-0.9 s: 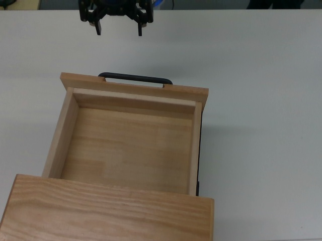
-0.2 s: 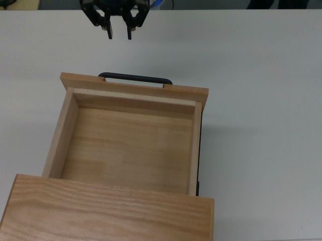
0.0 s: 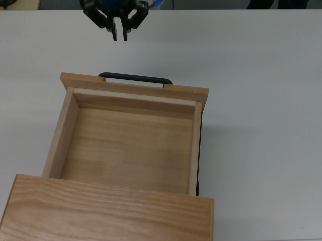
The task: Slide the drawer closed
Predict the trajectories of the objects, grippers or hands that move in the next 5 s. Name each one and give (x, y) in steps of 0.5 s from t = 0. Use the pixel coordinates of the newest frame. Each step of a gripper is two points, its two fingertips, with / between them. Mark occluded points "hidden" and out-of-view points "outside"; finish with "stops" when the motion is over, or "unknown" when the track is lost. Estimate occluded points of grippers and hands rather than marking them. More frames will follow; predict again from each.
wooden drawer with black handle: (128, 138) (128, 138) (127, 141) (124, 161) (119, 186) (115, 210) (110, 235) (109, 238) stops
gripper: (116, 38)/(126, 39) (121, 61)/(122, 61) (122, 88)/(122, 88) (120, 112)/(120, 112) (117, 133)/(117, 133) (113, 151)/(113, 151) (106, 166)/(106, 166) (103, 171)/(103, 171) (98, 150)/(99, 150) (109, 98)/(109, 98) (112, 47)/(112, 47)

